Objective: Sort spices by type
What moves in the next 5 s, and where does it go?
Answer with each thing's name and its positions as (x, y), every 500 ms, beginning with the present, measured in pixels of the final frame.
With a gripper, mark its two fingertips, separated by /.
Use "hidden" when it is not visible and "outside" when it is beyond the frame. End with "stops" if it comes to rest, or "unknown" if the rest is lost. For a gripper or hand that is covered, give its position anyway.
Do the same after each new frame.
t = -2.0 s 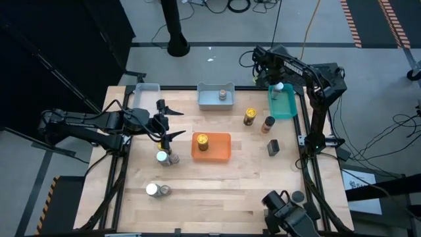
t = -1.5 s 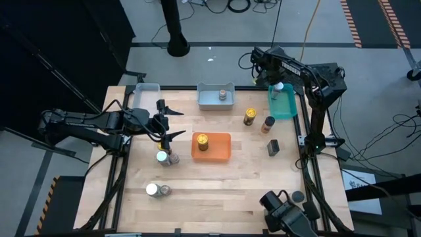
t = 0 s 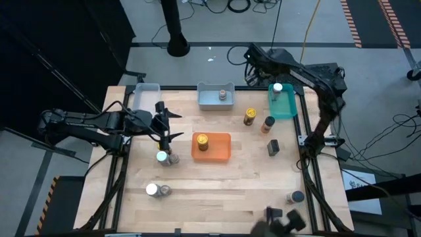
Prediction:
robot's left gripper: (182, 117)/(183, 132) (182, 130)/(183, 145) (189, 144)/(192, 158) (170, 157)/(177, 166) (157, 164)/(164, 173) (150, 156)/(161, 163) (158, 144)/(169, 152) (172, 138)/(174, 152) (178, 135)/(177, 150) (170, 132)/(173, 146) (169, 137)/(174, 150)
robot's right gripper: (260, 75)/(260, 75) (234, 106)/(234, 106) (236, 126)/(236, 126) (238, 135)/(238, 135) (236, 130)/(236, 130) (235, 124)/(235, 124) (245, 111)/(245, 111) stops

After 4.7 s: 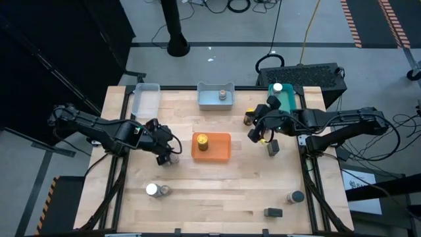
black rectangular spice tin: (273, 147) (273, 147) (273, 147) (273, 147) (273, 147) (273, 147) (273, 147) (270, 147) (237, 142) (203, 136) (202, 137)
robot's left gripper: (169, 135)/(174, 148) (172, 134)/(176, 147) (189, 129)/(189, 144) (182, 127)/(182, 143) (177, 123)/(178, 139) (177, 123)/(178, 139) (177, 124)/(178, 140) (179, 127)/(180, 143) (196, 135)/(195, 151) (202, 130)/(202, 145) (204, 132)/(204, 143)
robot's right gripper: (246, 113)/(246, 113) (244, 111)/(244, 111) (235, 119)/(235, 119) (276, 143)/(276, 143) (277, 141)/(280, 140) (274, 148)/(283, 144) (269, 149)/(278, 146) (269, 149)/(273, 147) (230, 143)/(232, 138) (212, 139)/(212, 134) (210, 141)/(209, 136)

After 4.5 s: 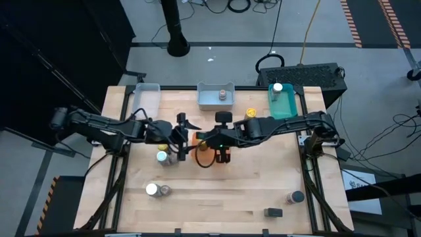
black rectangular spice tin: (203, 136) (202, 137) (200, 138) (198, 140) (193, 144) (193, 142) (192, 141) (195, 138) (195, 138) (197, 137) (199, 136)
robot's left gripper: (202, 130)/(202, 145) (204, 132)/(204, 143) (204, 134)/(204, 140) (206, 140)/(205, 146) (195, 140)/(194, 147) (193, 136)/(193, 143) (194, 136)/(193, 143) (196, 134)/(196, 142) (196, 134)/(195, 143) (191, 125)/(191, 140) (197, 127)/(196, 143)
robot's right gripper: (212, 139)/(212, 134) (210, 141)/(209, 136) (210, 142)/(211, 129) (215, 134)/(216, 123) (221, 137)/(223, 127) (211, 141)/(213, 131) (203, 144)/(206, 128) (192, 147)/(192, 134) (193, 141)/(193, 137) (199, 136)/(200, 131) (201, 137)/(202, 132)

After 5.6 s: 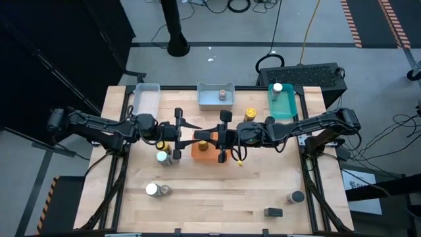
black rectangular spice tin: (202, 135) (202, 129) (177, 100) (155, 90) (143, 91) (142, 96) (144, 100) (144, 102) (144, 105) stops
robot's left gripper: (202, 129)/(202, 139) (201, 124)/(202, 132) (177, 93)/(182, 98) (152, 84)/(158, 87) (147, 88)/(153, 89) (142, 94)/(148, 94) (143, 97)/(148, 97) (142, 100)/(147, 100) (141, 100)/(148, 100) (145, 94)/(152, 94) (174, 109)/(178, 115)
robot's right gripper: (201, 137)/(202, 132) (201, 136)/(202, 128) (212, 117)/(217, 106) (217, 111)/(223, 100) stops

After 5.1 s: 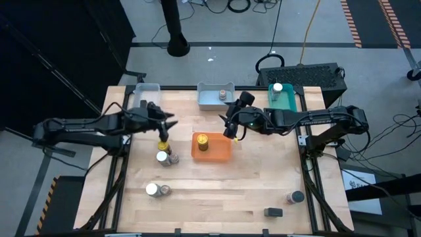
small glass shaker with silver lid: (174, 159) (174, 159) (174, 159) (174, 159) (174, 159) (174, 159) hidden hidden (178, 148) (188, 113) (199, 95)
robot's left gripper: (174, 116)/(178, 123) (171, 137)/(172, 145) (169, 137)/(170, 145) (164, 121)/(167, 129) (160, 116)/(164, 124) (160, 116)/(164, 124) (161, 116)/(165, 124) (161, 116)/(165, 124) (161, 116)/(164, 124) (155, 107)/(160, 114) (152, 108)/(158, 114)
robot's right gripper: (220, 115)/(225, 104) (219, 122)/(223, 111) (212, 137)/(215, 125) (191, 143)/(193, 131) (173, 162)/(174, 149) (172, 164)/(174, 151) (172, 165)/(173, 152) (171, 162)/(172, 155) (172, 162)/(172, 155) (189, 114)/(190, 107) (195, 95)/(196, 89)

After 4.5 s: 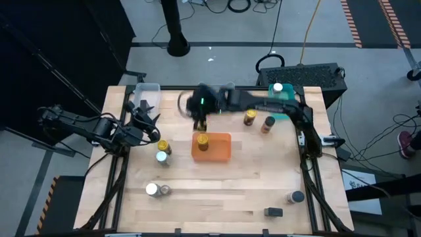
small glass shaker with silver lid: (188, 113) (199, 95) (207, 88) (211, 90) (214, 92) (216, 94) (215, 97) stops
robot's left gripper: (155, 107)/(160, 114) (152, 108)/(158, 114) (151, 109)/(156, 115) (150, 108)/(156, 114) (150, 107)/(156, 114) (150, 107)/(156, 114) (150, 107)/(156, 114) (150, 107)/(156, 114) (152, 108)/(158, 115) (165, 112)/(169, 120) (168, 114)/(172, 122)
robot's right gripper: (189, 114)/(190, 107) (195, 95)/(196, 89) (203, 90)/(204, 85) (207, 89)/(209, 84) (213, 93)/(214, 88) (213, 92)/(215, 87) (213, 93)/(215, 88) (213, 93)/(216, 87) (212, 106)/(214, 98) (219, 156)/(221, 147) (225, 170)/(228, 162)

